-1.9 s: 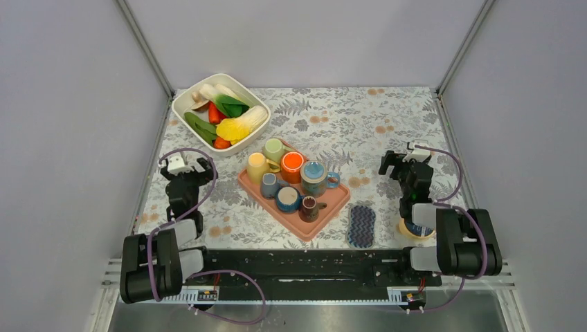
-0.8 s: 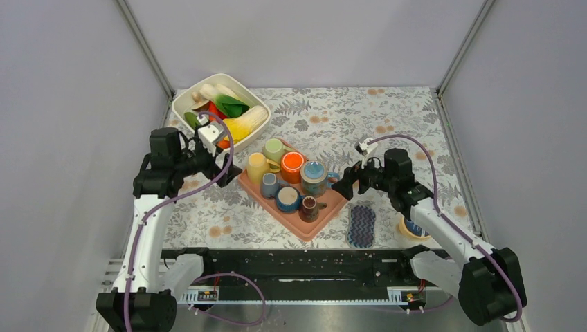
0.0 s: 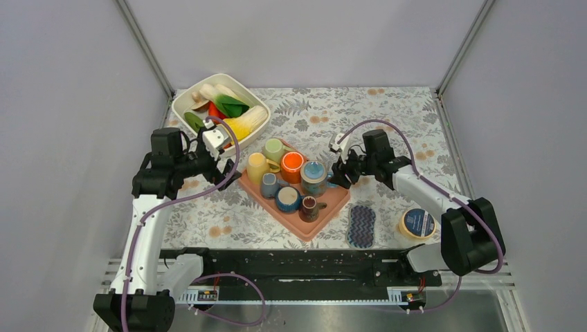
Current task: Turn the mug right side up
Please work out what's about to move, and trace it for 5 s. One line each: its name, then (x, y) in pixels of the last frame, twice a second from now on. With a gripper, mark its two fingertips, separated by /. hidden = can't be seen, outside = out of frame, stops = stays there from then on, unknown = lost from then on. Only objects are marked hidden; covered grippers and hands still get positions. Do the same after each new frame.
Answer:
light blue patterned mug: (315, 178) (315, 179) (324, 180) (327, 174) (330, 160) (331, 146) (324, 135) (316, 127) (305, 128) (288, 136) (227, 128)
robot's left gripper: (225, 151)/(242, 173) (225, 152)/(242, 173) (230, 150)/(248, 166) (248, 150)/(265, 162) (275, 146)/(291, 161) (296, 149)/(307, 148) (304, 141)/(311, 138) (307, 138)/(312, 134) (307, 127)/(307, 127) (294, 136)/(296, 135) (246, 116)/(249, 117)
robot's right gripper: (330, 181)/(335, 169) (328, 187)/(330, 182) (334, 187)/(337, 183) (333, 182)/(338, 180) (335, 164)/(338, 165) (337, 150)/(340, 151) (331, 144)/(333, 145) (319, 142)/(321, 144) (302, 144)/(303, 146) (300, 143)/(311, 150) (309, 143)/(330, 143)

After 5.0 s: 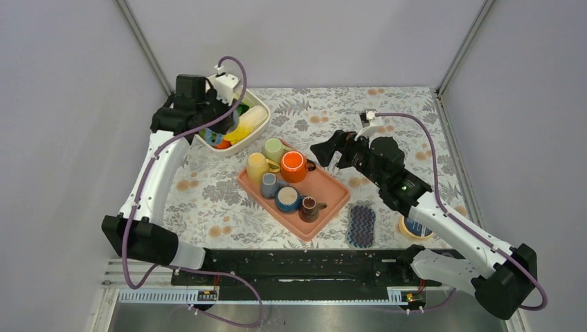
light blue patterned mug: (220, 127) (178, 155) (172, 159) (172, 159) (172, 159) (172, 159) (172, 159) hidden hidden hidden (172, 159)
small brown mug: (310, 208) (310, 208) (310, 208) (310, 208) (310, 208) (307, 210) (299, 192) (291, 156) (284, 149) (278, 147) (277, 150)
robot's left gripper: (230, 121)/(233, 122) (178, 157)/(181, 158) (180, 157)/(188, 160) (171, 136)/(189, 144) (200, 138)/(218, 151) (210, 141)/(227, 154) (243, 148)/(254, 158) (268, 145)/(270, 147) (274, 148)/(273, 151) (278, 151)/(278, 152) (279, 153)/(279, 153)
robot's right gripper: (312, 146)/(333, 143) (320, 159)/(344, 151) (317, 186)/(336, 171) (304, 206)/(318, 184) (305, 217)/(314, 194) (306, 217)/(312, 202) (300, 200)/(309, 183) (286, 164)/(297, 149) (277, 158)/(288, 144) (268, 158)/(276, 143) (270, 163)/(285, 143)

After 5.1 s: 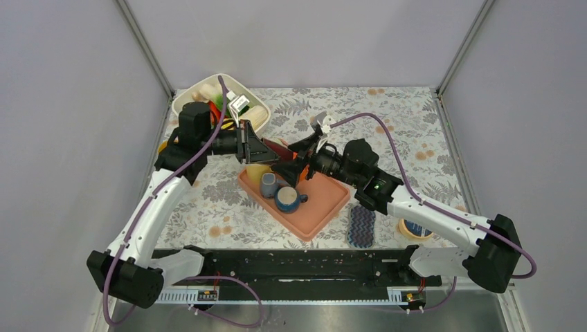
small brown mug: (276, 151) (219, 150) (206, 171) stops
dark blue round mug: (289, 199) (289, 199) (289, 199) (289, 199) (289, 199) (290, 198) (290, 198) (295, 182) (298, 144) (295, 138) (290, 135)
robot's left gripper: (278, 155)/(279, 155) (226, 152)/(228, 153) (213, 174)/(215, 175) (208, 175)/(219, 182) (204, 163)/(220, 173) (208, 163)/(224, 173) (214, 165)/(229, 174) (235, 157)/(249, 165) (272, 154)/(278, 158) (284, 146)/(287, 151) (297, 142)/(297, 142)
robot's right gripper: (272, 166)/(288, 146) (289, 171)/(310, 155) (294, 181)/(315, 165) (297, 209)/(307, 185) (309, 203)/(310, 185) (303, 205)/(303, 194) (305, 206)/(305, 204) (308, 195)/(310, 193) (298, 162)/(299, 161) (293, 158)/(294, 157) (285, 154)/(286, 153)

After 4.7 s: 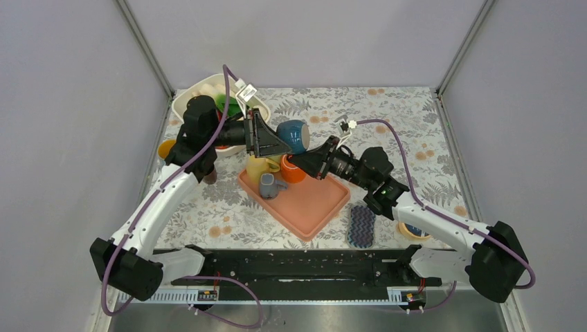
dark blue round mug: (293, 137) (287, 134) (276, 136) (275, 159) (285, 179) (286, 177) (282, 166) (278, 154) (269, 147) (255, 148) (233, 195)
robot's left gripper: (291, 145)/(293, 149) (297, 139)/(298, 140) (284, 123)/(286, 124) (280, 178)/(280, 181) (277, 191)/(274, 195) (277, 190)/(275, 192) (286, 202)/(284, 206) (289, 166)/(291, 168) (280, 147)/(283, 147) (270, 149)/(273, 149) (230, 219)/(231, 222)
robot's right gripper: (290, 157)/(291, 156) (283, 155)/(289, 150) (305, 161)/(326, 152) (328, 136)/(354, 127) (301, 166)/(323, 150) (295, 179)/(315, 161) (319, 159)/(342, 145) (328, 157)/(351, 148) (314, 150)/(337, 143) (315, 152)/(339, 144) (321, 160)/(345, 150)

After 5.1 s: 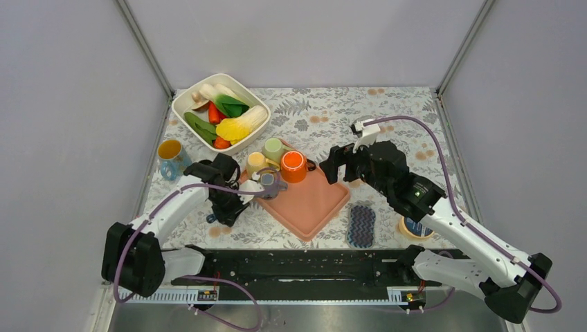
small grey mug: (270, 185) (270, 185) (270, 185) (270, 185) (270, 185) (269, 187) (278, 180) (300, 168) (318, 160) (346, 146) (406, 127)
robot's left gripper: (231, 223)/(232, 225) (226, 219)/(231, 240) (265, 179)/(265, 199) (282, 172)/(281, 189) (280, 177)/(279, 190) (280, 185)/(280, 188) (288, 174)/(289, 176) (309, 152)/(311, 154) (323, 148)/(324, 150) (284, 113)/(304, 123) (257, 130)/(280, 145)
robot's right gripper: (321, 163)/(345, 154) (324, 165)/(348, 155) (333, 166)/(358, 158) (340, 171)/(365, 164) (343, 173)/(369, 166) (349, 171)/(375, 165) (369, 172)/(397, 169) (320, 177)/(333, 174) (312, 169)/(313, 168) (338, 148)/(341, 147) (401, 125)/(404, 126)

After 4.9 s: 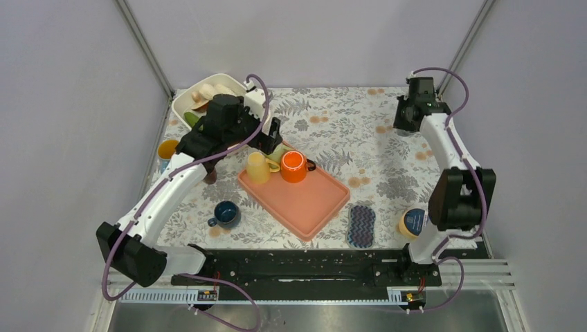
yellow mug: (260, 168) (260, 168) (260, 168) (260, 168) (257, 171) (256, 172) (256, 173) (255, 174) (254, 172) (262, 158) (278, 148)
robot's left gripper: (259, 124)/(282, 139) (257, 142)/(275, 161) (266, 139)/(273, 158) (270, 152)/(272, 165) (268, 165)/(268, 177) (269, 166)/(267, 180) (271, 167)/(270, 177) (269, 174)/(268, 176) (270, 170)/(269, 173) (271, 145)/(273, 148) (290, 137)/(291, 138)
robot's right gripper: (396, 126)/(400, 126) (402, 137)/(405, 137) (395, 138)/(411, 139) (401, 121)/(424, 124) (399, 122)/(423, 125) (396, 116)/(420, 118) (393, 120)/(417, 122) (392, 120)/(415, 122) (356, 132)/(378, 130) (296, 168)/(312, 160) (278, 161)/(285, 157)

